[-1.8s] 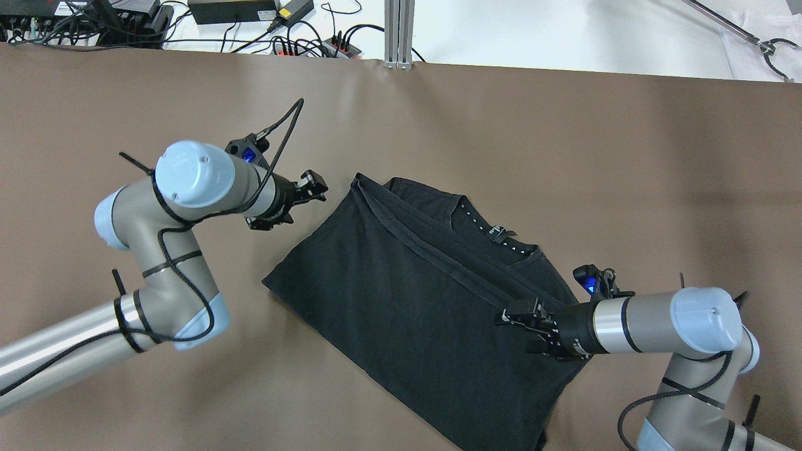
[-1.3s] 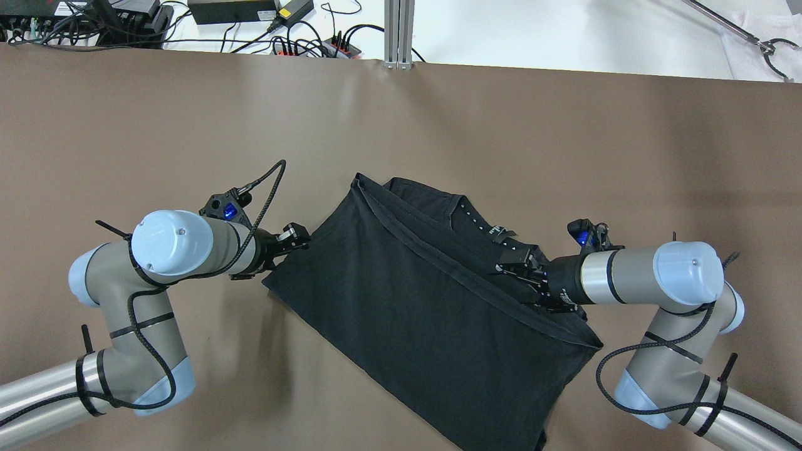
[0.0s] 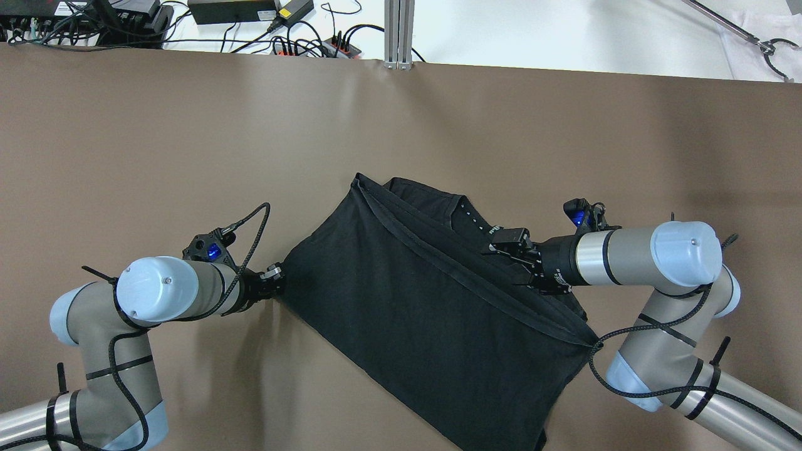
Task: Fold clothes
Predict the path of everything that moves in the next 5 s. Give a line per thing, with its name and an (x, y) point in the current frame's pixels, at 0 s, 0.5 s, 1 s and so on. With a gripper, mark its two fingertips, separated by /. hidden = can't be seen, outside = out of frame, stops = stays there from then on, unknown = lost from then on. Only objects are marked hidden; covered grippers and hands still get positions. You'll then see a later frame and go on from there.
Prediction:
black t-shirt: (439, 307) (438, 307) (423, 294) (412, 272) (412, 250) (412, 241) stops
robot's left gripper: (266, 295)/(285, 283) (277, 281)/(278, 280) (267, 231)/(267, 231) (315, 145)/(315, 144) (359, 107)/(360, 107) (372, 97)/(372, 97) (358, 95)/(367, 90) (323, 102)/(351, 88) (298, 109)/(331, 92) (292, 113)/(325, 97) (294, 115)/(327, 98)
robot's right gripper: (484, 251)/(512, 279) (486, 251)/(513, 279) (487, 251)/(514, 279) (487, 250)/(514, 278) (487, 249)/(515, 277) (486, 248)/(513, 276) (480, 242)/(508, 271) (465, 254)/(499, 277) (415, 292)/(457, 299) (427, 324)/(459, 318) (441, 336)/(464, 328)

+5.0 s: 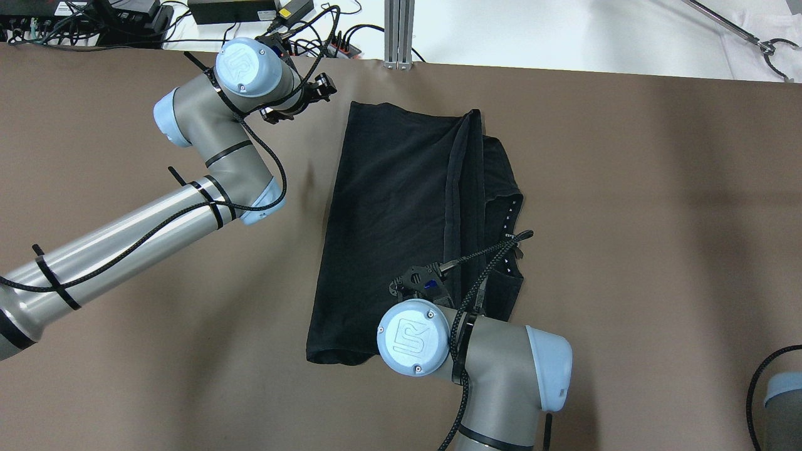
black t-shirt: (411, 241) (411, 241) (411, 241) (411, 241) (411, 241) (411, 241) (411, 241) (426, 257) (442, 273) (447, 279) (447, 279)
robot's right gripper: (441, 336)/(464, 328) (440, 340)/(460, 332) (441, 343)/(459, 335) (442, 342)/(460, 335) (444, 342)/(460, 335) (446, 342)/(460, 336) (451, 334)/(452, 333) (458, 323)/(459, 322) (525, 380)/(525, 379) (527, 380)/(528, 380) (485, 366)/(522, 368)

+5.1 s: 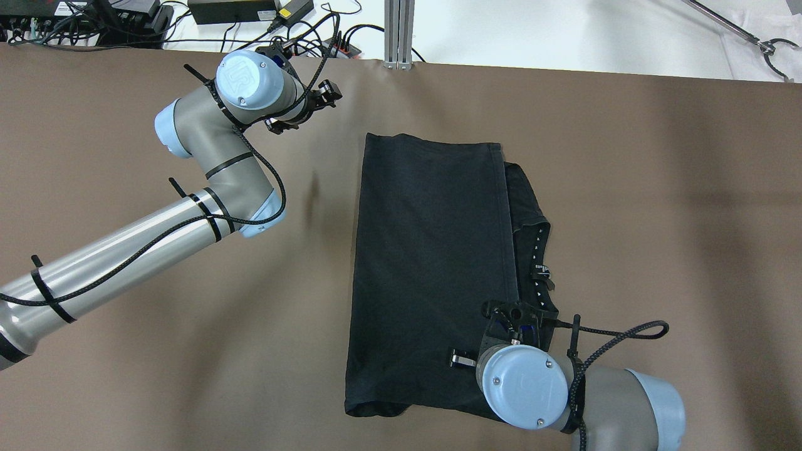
robot's left gripper: (298, 124)/(332, 104) (297, 119)/(331, 98) (297, 118)/(333, 97) (303, 124)/(339, 103) (308, 127)/(344, 107) (310, 127)/(346, 107) (313, 128)/(349, 108) (315, 130)/(351, 109) (336, 178)/(370, 151) (303, 288)/(339, 260) (315, 385)/(351, 358)
robot's right gripper: (466, 359)/(513, 372) (481, 357)/(515, 383) (495, 373)/(524, 398) (502, 379)/(531, 403) (509, 383)/(534, 403) (513, 385)/(535, 402) (514, 390)/(519, 395) (513, 391)/(518, 395) (496, 397)/(501, 402) (489, 407)/(494, 412) (491, 404)/(496, 408)

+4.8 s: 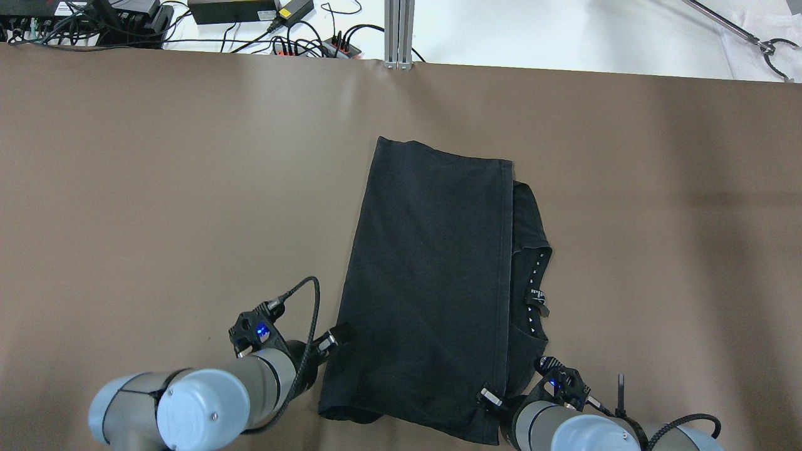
black t-shirt: (441, 291) (441, 291) (441, 291) (441, 291) (439, 292) (433, 296) (433, 271) (440, 239) (445, 223) (450, 212) (455, 200)
robot's left gripper: (314, 358)/(350, 331) (314, 398)/(349, 373) (314, 401)/(343, 381) (322, 397)/(337, 386) (330, 396)/(330, 396) (318, 400)/(318, 399) (329, 319)/(330, 319) (345, 223)/(345, 222) (359, 168)/(359, 167) (358, 146)/(367, 136) (349, 133)/(378, 103)
robot's right gripper: (490, 405)/(495, 410) (491, 403)/(496, 408) (490, 402)/(495, 407) (489, 401)/(494, 406) (490, 401)/(495, 405) (495, 398)/(500, 403) (491, 343)/(496, 348) (500, 241)/(504, 247) (499, 183)/(503, 188) (504, 143)/(508, 147) (499, 107)/(528, 131)

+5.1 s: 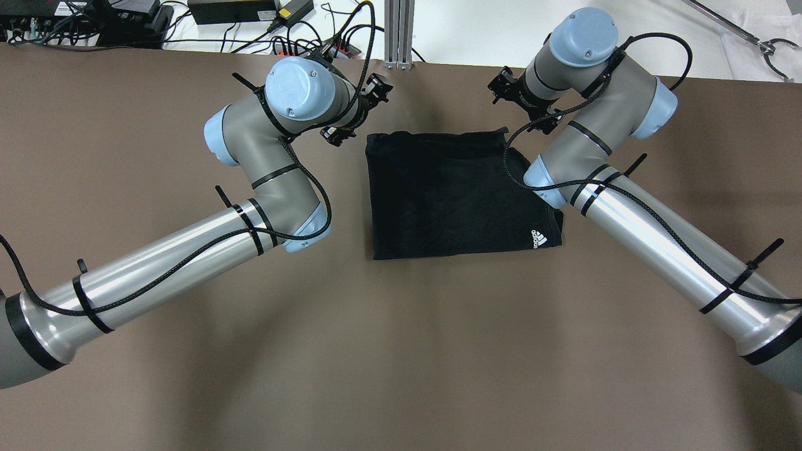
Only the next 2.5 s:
robot's left gripper: (355, 131)/(385, 99) (360, 127)/(392, 95) (287, 106)/(330, 96) (134, 69)/(183, 83) outside outside
robot's right gripper: (497, 102)/(529, 128) (503, 97)/(538, 119) (574, 96)/(615, 104) (695, 101)/(740, 89) outside outside

